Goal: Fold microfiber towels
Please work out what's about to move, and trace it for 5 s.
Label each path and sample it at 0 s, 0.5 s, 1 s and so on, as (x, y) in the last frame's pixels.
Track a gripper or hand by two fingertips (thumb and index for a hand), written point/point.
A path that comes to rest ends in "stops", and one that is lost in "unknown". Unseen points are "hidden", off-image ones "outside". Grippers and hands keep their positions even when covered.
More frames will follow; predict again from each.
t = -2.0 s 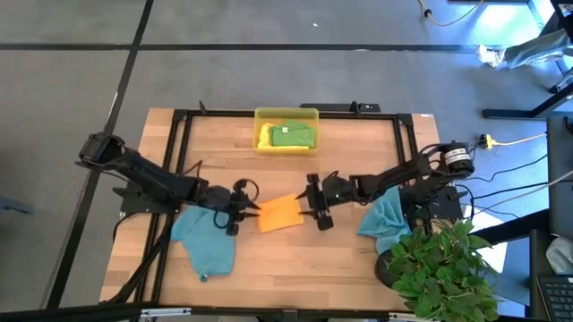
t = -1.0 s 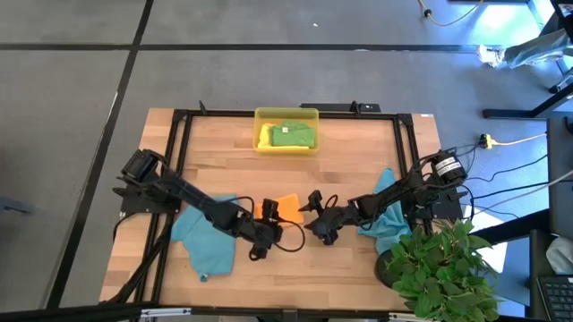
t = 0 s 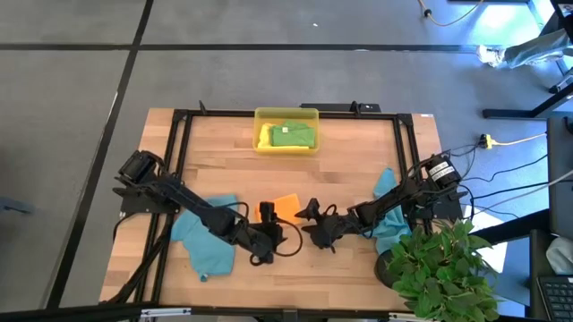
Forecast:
robot's left gripper: (286, 223)/(286, 238) (291, 221)/(293, 236) (293, 209)/(296, 224) (289, 206)/(292, 220) (287, 205)/(290, 218) (274, 193)/(280, 205) stops
robot's right gripper: (303, 225)/(297, 213) (301, 226)/(295, 214) (300, 231)/(295, 218) (302, 232)/(296, 218) (300, 215)/(296, 202) (302, 216)/(297, 204) (304, 213)/(297, 202) (303, 208)/(296, 199) (300, 211)/(294, 202) (298, 209)/(295, 204) (297, 208)/(297, 207)

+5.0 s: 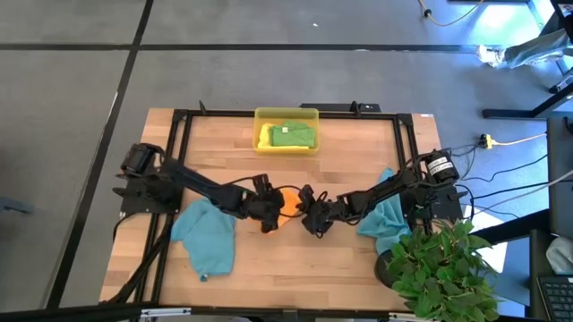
orange towel: (280, 208) (279, 208) (278, 209) (278, 209) (277, 209) (276, 209) (276, 209) (276, 209) (276, 209) (278, 194) (282, 162)
robot's left gripper: (278, 192)/(280, 206) (280, 222)/(278, 237) (278, 224)/(277, 239) (273, 218)/(273, 232) (268, 216)/(269, 230) (267, 219)/(267, 224) (267, 221)/(267, 222) (267, 222)/(267, 222) (266, 223)/(266, 223) (265, 207)/(265, 207) (267, 149)/(267, 149)
robot's right gripper: (297, 208)/(297, 207) (297, 211)/(297, 211) (294, 215)/(293, 215) (294, 215)/(293, 214) (293, 214)/(293, 213) (294, 215)/(293, 213) (294, 223)/(291, 211) (295, 215)/(291, 201) (294, 213)/(292, 208) (294, 202)/(293, 201) (299, 150)/(299, 149)

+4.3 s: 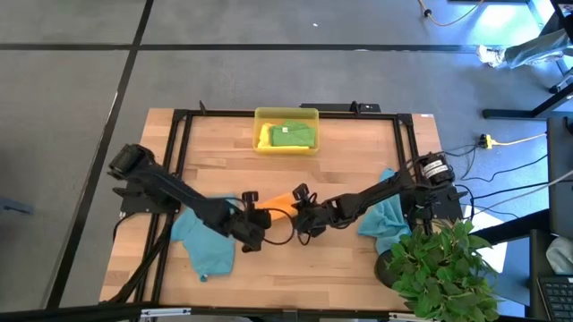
orange towel: (277, 207) (281, 175) (285, 142) (288, 115) (288, 112) (289, 122) (289, 130) (289, 139) stops
hand on the left: outside outside outside (226, 294)/(203, 287) (232, 284)/(207, 276) (241, 295)/(214, 286) (237, 302)/(209, 294) (237, 317)/(209, 306) outside outside outside
hand on the right: outside outside outside (344, 300)/(363, 298) (343, 289)/(362, 287) (340, 299)/(361, 294) (338, 305)/(360, 301) outside outside outside outside
robot's left gripper: (267, 219)/(267, 219) (267, 176)/(267, 176) (272, 121)/(272, 121) (275, 110)/(275, 110) (275, 112)/(275, 112) (281, 127)/(280, 128) (275, 129)/(274, 134) (277, 142)/(275, 147) (277, 140)/(276, 146) (273, 182)/(270, 189) (271, 198)/(268, 204)
robot's right gripper: (293, 207)/(293, 206) (298, 173)/(298, 172) (304, 123)/(304, 122) (303, 115)/(303, 114) (305, 114)/(305, 114) (304, 131)/(304, 128) (304, 138)/(304, 133) (305, 156)/(304, 150) (307, 140)/(307, 134) (341, 166)/(341, 160) (366, 186)/(369, 176)

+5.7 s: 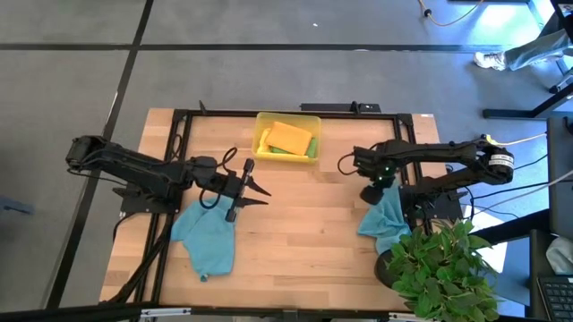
blue towel: (385, 217) (385, 217) (347, 199) (337, 199) (328, 199) (319, 198) (319, 198) (318, 197) (314, 198) (296, 201) (279, 196)
robot's left gripper: (271, 197)/(269, 204) (273, 199)/(271, 205) (274, 202)/(271, 209) (281, 194)/(280, 201) (298, 198)/(297, 206) (300, 191)/(299, 203) (301, 188)/(299, 202) (302, 183)/(302, 195) (298, 186)/(298, 186) (277, 175)/(277, 175) (276, 158)/(276, 158)
robot's right gripper: (374, 199)/(380, 190) (380, 204)/(383, 200) (343, 187)/(343, 186) (327, 190)/(326, 189) (325, 183)/(325, 183) (325, 182)/(325, 182) (322, 182)/(322, 181) (322, 181)/(322, 180) (326, 181)/(326, 180) (331, 168)/(331, 159) (309, 194)/(307, 180)

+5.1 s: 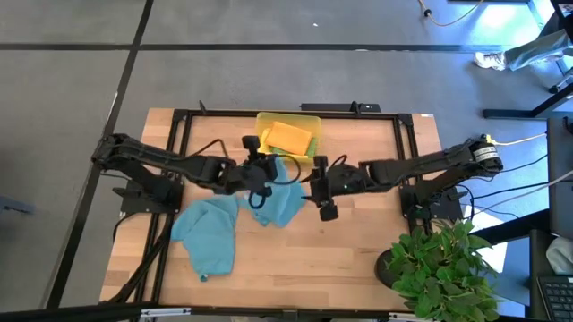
blue towel: (276, 194) (273, 193) (276, 191) (279, 190) (282, 190) stops
robot's right gripper: (302, 197)/(300, 183) (286, 216)/(283, 203) (257, 216)/(256, 204) (267, 208)/(267, 196) (269, 213)/(269, 204) (271, 215)/(270, 207) (274, 215)/(273, 207) (276, 216)/(275, 207) (277, 211)/(277, 203) (280, 209)/(280, 207) (287, 208)/(287, 208)

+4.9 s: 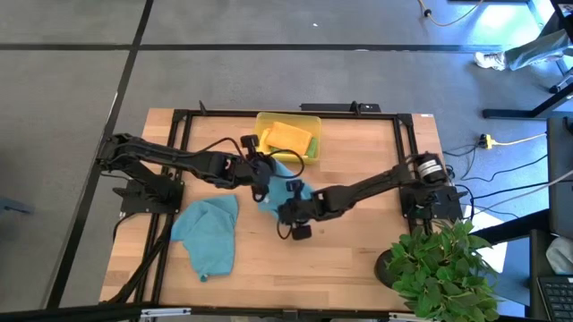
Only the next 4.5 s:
blue towel: (284, 190) (295, 185) (304, 184) (304, 186) (309, 187) (311, 188) (308, 191) (304, 195) (305, 202) (303, 201)
robot's left gripper: (270, 157)/(270, 157) (265, 155)/(265, 155) (270, 190)/(270, 190) (272, 192)/(272, 192) (273, 192)/(273, 192) (273, 190)/(273, 190) stops
robot's right gripper: (283, 209)/(283, 209) (307, 198)/(307, 197) (319, 195)/(320, 194) (317, 199)/(316, 190) (307, 219)/(304, 208) (304, 214)/(302, 204) (298, 211)/(298, 210) (296, 207)/(296, 206) (295, 212)/(295, 209) (289, 213)/(289, 212)

